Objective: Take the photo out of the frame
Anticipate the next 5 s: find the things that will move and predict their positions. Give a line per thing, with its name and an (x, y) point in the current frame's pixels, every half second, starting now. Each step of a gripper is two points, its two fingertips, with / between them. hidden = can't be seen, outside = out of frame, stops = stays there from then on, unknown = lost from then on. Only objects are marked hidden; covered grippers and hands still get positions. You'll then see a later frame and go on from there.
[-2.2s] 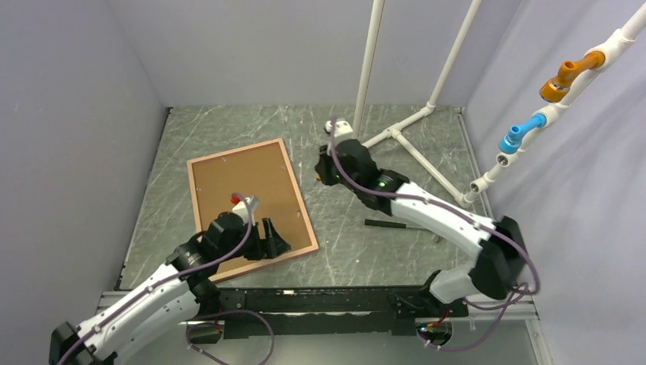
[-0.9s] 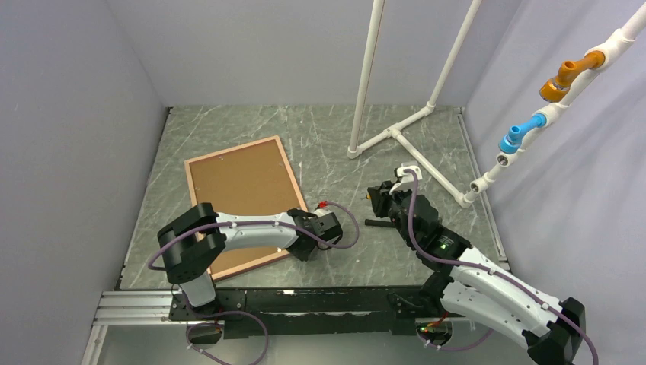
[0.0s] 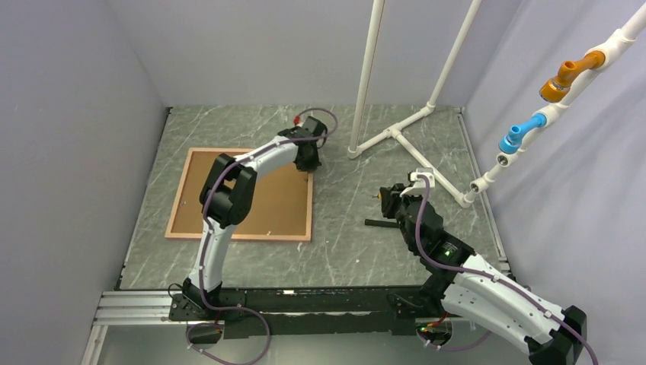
orange-handled screwdriver: (383, 196) (370, 203) (343, 193) hidden hidden hidden hidden (302, 168) (305, 171) (333, 201) (346, 199)
robot's left gripper: (311, 170)/(311, 170) (306, 163)/(322, 158) (277, 198)/(293, 198) (279, 220)/(292, 219) (278, 222)/(290, 218) (278, 222)/(290, 218) (279, 222)/(290, 217) (279, 222)/(291, 218) (278, 221)/(291, 216) (268, 212)/(285, 210) (283, 215)/(300, 231)
robot's right gripper: (383, 187)/(387, 187) (371, 192)/(375, 192) (330, 173)/(333, 172) (301, 158)/(304, 157) (305, 158)/(308, 156) (305, 152)/(308, 151) (303, 154)/(307, 152) (301, 159)/(304, 157) (304, 166)/(307, 164) (332, 190)/(336, 189) (346, 191)/(350, 190)

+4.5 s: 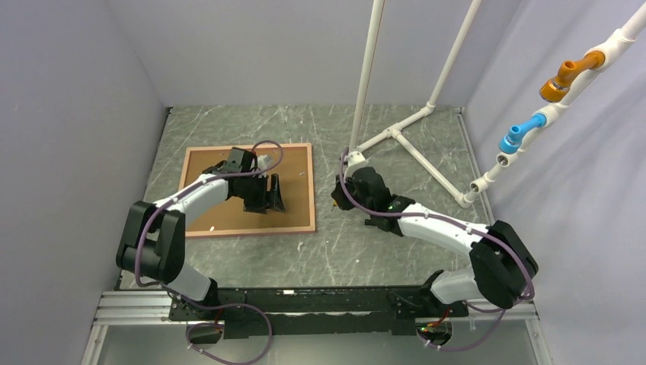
wooden picture frame: (248, 190) (248, 190) (246, 187) (237, 193) (229, 200) (239, 200) (245, 202) (251, 203) stops
orange-handled screwdriver: (335, 204) (347, 199) (354, 197) (360, 195) (364, 193) (352, 194) (331, 192) (310, 189) hidden hidden hidden
robot's left gripper: (267, 212)/(284, 210) (283, 215)/(300, 232) (284, 220)/(296, 234) (292, 219)/(292, 219) (299, 190)/(299, 190) (307, 168)/(317, 166) (279, 181)/(293, 181) (287, 219)/(294, 218) (296, 227)/(301, 225) stops
robot's right gripper: (333, 192)/(337, 191) (347, 191)/(350, 189) (353, 189)/(356, 187) (359, 187)/(362, 186) (364, 185)/(367, 185) (357, 192)/(361, 191) (334, 184)/(338, 183) (304, 177)/(307, 176) stops

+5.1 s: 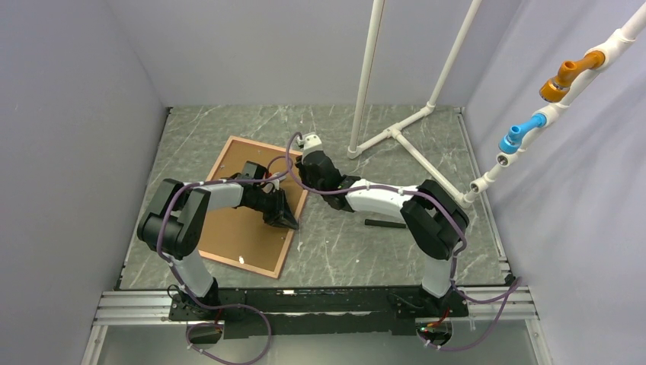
wooden picture frame: (252, 204) (253, 198) (257, 189) stops
orange-handled screwdriver: hidden hidden hidden hidden hidden hidden hidden (309, 171) (325, 185) (345, 208) (351, 201)
robot's left gripper: (296, 227)/(298, 226) (295, 226)/(297, 225) (295, 226)/(296, 225) (295, 226)/(296, 225) (295, 226)/(296, 225) (295, 226)/(296, 225) (295, 226)/(296, 225) (294, 225)/(296, 224) (280, 218)/(289, 216) (267, 220)/(290, 224) (279, 235)/(298, 239)
robot's right gripper: (302, 172)/(305, 171) (300, 170)/(304, 169) (301, 165)/(304, 164) (312, 153)/(316, 152) (309, 149)/(312, 148) (307, 152)/(311, 152) (306, 158)/(309, 158) (305, 166)/(308, 166) (326, 176)/(330, 175) (345, 194)/(348, 193) (351, 190)/(355, 189)

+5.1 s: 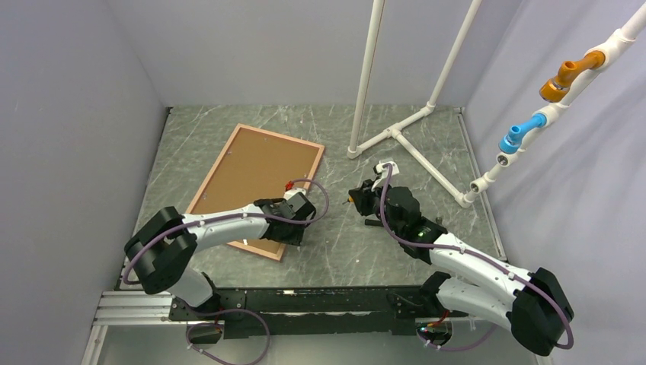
wooden picture frame: (257, 189) (258, 188) (266, 182) (279, 180) stops
orange-handled screwdriver: (352, 200) (356, 199) (362, 196) (365, 194) (343, 191) (328, 189) (326, 188) (326, 188) (326, 187) (326, 186) (327, 192)
robot's left gripper: (280, 237)/(295, 240) (285, 236)/(289, 236) (302, 224)/(306, 223) (328, 211)/(335, 208) (286, 201)/(303, 199) (279, 236)/(292, 236) stops
robot's right gripper: (352, 190)/(355, 189) (356, 190)/(359, 189) (363, 187)/(366, 187) (368, 185)/(372, 185) (344, 182)/(347, 181) (325, 180)/(328, 179) stops

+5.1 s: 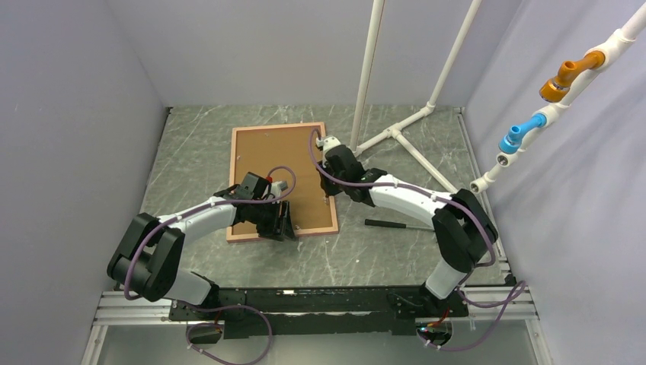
wooden picture frame: (282, 180) (282, 180) (282, 180) (282, 180) (280, 181) (269, 185) (262, 188) stops
orange-handled screwdriver: (327, 194) (334, 188) (343, 199) (348, 206) (348, 206) (346, 208) (332, 200) (321, 191) (319, 191) (318, 189) hidden
robot's left gripper: (283, 239)/(295, 238) (272, 223)/(291, 223) (230, 183)/(251, 176) (227, 184)/(241, 179) (234, 185)/(234, 185) (228, 218)/(228, 217) (239, 234)/(244, 221) (256, 230)/(268, 224) (276, 237)/(287, 234) (273, 237)/(284, 232) (269, 235)/(282, 231)
robot's right gripper: (323, 185)/(326, 184) (335, 176)/(338, 175) (346, 199)/(349, 198) (348, 196)/(351, 195) (347, 196)/(350, 195) (345, 197)/(348, 196) (332, 194)/(336, 193) (315, 177)/(319, 176) (316, 183)/(320, 182) (319, 178)/(322, 177) (332, 169)/(336, 168)

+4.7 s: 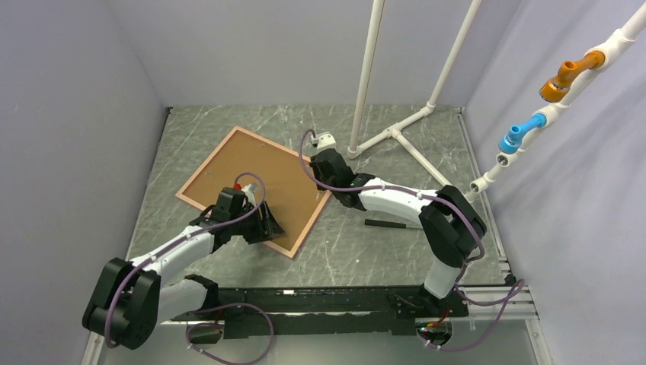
orange-handled screwdriver: (318, 188) hidden (410, 197) stops
robot's left gripper: (272, 237)/(284, 232) (267, 234)/(280, 231) (265, 239)/(278, 236) (258, 239)/(271, 236) (252, 244)/(266, 240) (248, 245)/(260, 235) (240, 253)/(253, 240) (236, 255)/(251, 238) (237, 244)/(248, 223) (242, 240)/(251, 221) (243, 233)/(246, 227)
robot's right gripper: (318, 175)/(321, 173) (373, 162)/(377, 162) (407, 188)/(410, 187) (393, 191)/(410, 186) (315, 215)/(335, 201) (280, 257)/(296, 236) (276, 256)/(283, 246) (278, 250)/(279, 250) (277, 255)/(277, 254) stops

